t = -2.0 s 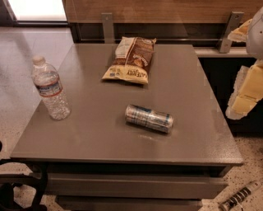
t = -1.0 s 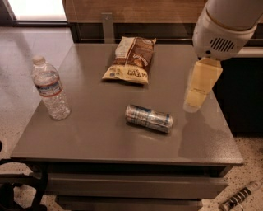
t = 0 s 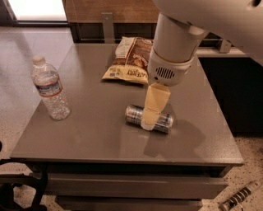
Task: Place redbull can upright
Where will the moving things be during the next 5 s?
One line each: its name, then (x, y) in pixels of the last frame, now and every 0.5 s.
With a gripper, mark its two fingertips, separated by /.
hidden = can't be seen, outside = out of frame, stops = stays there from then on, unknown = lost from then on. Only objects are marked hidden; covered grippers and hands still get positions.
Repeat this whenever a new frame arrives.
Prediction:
silver and blue Red Bull can: (149, 119) (149, 119) (149, 119) (149, 119) (148, 120) (148, 121) (147, 122) (154, 115) (160, 108) (165, 93) (164, 80)
robot gripper: (147, 128)/(164, 71) (139, 135)/(157, 82) (132, 141)/(151, 90) (134, 140)/(149, 99) (141, 129)/(147, 113) (141, 129)/(147, 114) (141, 130)/(147, 115) (147, 123)/(153, 108) (153, 115)/(159, 101) (156, 100)/(162, 86) (155, 86)/(160, 72)

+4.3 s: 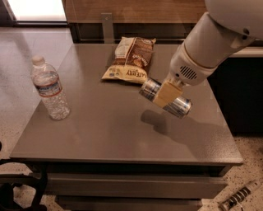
silver and blue Red Bull can: (166, 98) (164, 85) (158, 78) (151, 76) (147, 78) (142, 80) (142, 84) (144, 88) (145, 91) (144, 96) (142, 101)
robot gripper: (157, 105)/(163, 91) (155, 90)/(161, 76) (150, 84)/(157, 69) (144, 84)/(152, 68) (141, 87)/(148, 70) (137, 89)/(144, 73) (137, 93)/(144, 77) (138, 96)/(147, 81) (138, 98)/(148, 84) (137, 102)/(147, 88) (135, 107)/(145, 93)

